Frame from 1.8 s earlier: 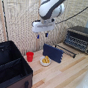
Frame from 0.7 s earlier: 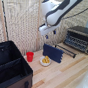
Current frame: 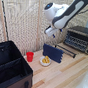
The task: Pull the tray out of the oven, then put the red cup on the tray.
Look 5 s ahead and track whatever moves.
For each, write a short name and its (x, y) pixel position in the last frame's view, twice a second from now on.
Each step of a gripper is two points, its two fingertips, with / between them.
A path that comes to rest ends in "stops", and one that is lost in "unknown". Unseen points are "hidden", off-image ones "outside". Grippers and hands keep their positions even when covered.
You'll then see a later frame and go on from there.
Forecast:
metal oven tray: (81, 38) (81, 38) (81, 38) (81, 38) (81, 38) (81, 38) (81, 38) (81, 38) (80, 39) (80, 39) (78, 40)
gripper: (61, 31)/(55, 36) (66, 30)/(60, 35) (70, 29)/(65, 35) (73, 31)/(69, 37) (75, 33)/(71, 39) (76, 36)/(73, 42) (80, 38)/(76, 43) (80, 40)/(78, 42) (80, 41)/(79, 41) (77, 41)/(76, 42) (72, 43)/(72, 43)

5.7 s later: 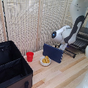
gripper: (72, 42)/(70, 45) (73, 34)/(69, 40) (73, 29)/(68, 36) (71, 27)/(66, 33) (69, 28)/(63, 34) (64, 29)/(58, 34) (58, 29)/(51, 34) (52, 31)/(45, 34) (46, 35)/(38, 37) (40, 40)/(32, 41) (39, 45)/(31, 46)

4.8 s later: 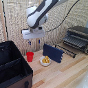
red cup: (30, 57) (30, 57) (30, 57) (30, 57) (30, 56) (30, 54) (30, 46) (33, 36) (40, 31) (46, 25) (54, 24)
gripper: (39, 43)/(31, 44) (37, 48)/(29, 49) (37, 53)/(29, 54) (38, 56)/(30, 57) (36, 57)/(33, 58) (33, 56)/(33, 56) (33, 47)/(33, 47) (37, 36)/(36, 36) (42, 27)/(42, 27) (49, 25)/(49, 25) (57, 25)/(57, 25)

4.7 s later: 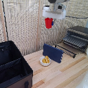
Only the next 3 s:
red cup: (49, 23) (57, 24) (65, 26) (71, 31) (74, 34) (77, 37) (79, 39)
gripper: (52, 25)/(52, 25) (60, 26)/(60, 26) (68, 28)/(68, 28) (75, 32)/(75, 32) (82, 38)/(82, 38) (83, 40)/(83, 40) (85, 39)/(82, 38)

